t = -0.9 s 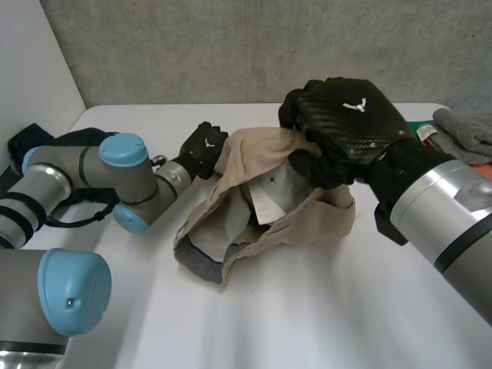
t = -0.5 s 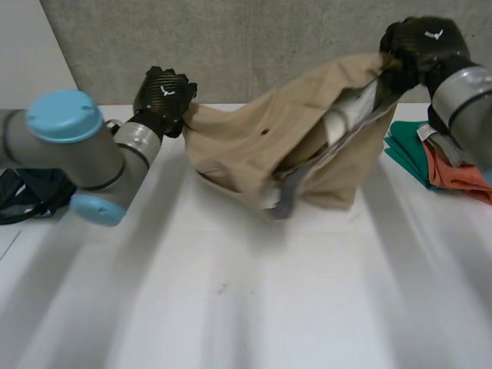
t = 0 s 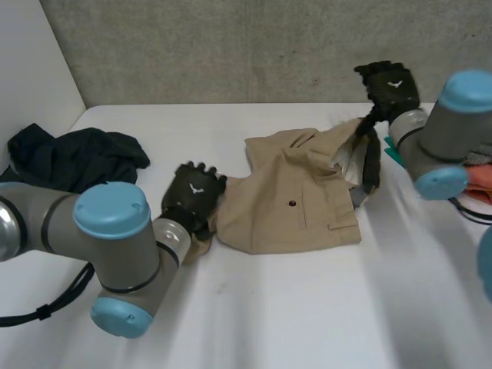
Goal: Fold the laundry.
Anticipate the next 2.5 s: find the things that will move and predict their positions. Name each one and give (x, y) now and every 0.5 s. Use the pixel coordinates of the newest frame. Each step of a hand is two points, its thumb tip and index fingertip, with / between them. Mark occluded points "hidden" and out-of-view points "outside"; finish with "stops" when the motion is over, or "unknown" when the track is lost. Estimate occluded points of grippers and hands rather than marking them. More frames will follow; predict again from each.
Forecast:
tan shorts: (284, 191) (286, 189) (281, 169) (251, 73) (234, 154) (257, 184)
left robot hand: (211, 228)/(224, 182) (199, 226)/(208, 195) (190, 224)/(195, 205) outside (141, 33)/(143, 18) (128, 135)/(138, 89)
right robot hand: (358, 134)/(356, 70) (345, 190)/(335, 149) (334, 234)/(319, 212) outside (337, 48)/(338, 30) (351, 189)/(324, 132)

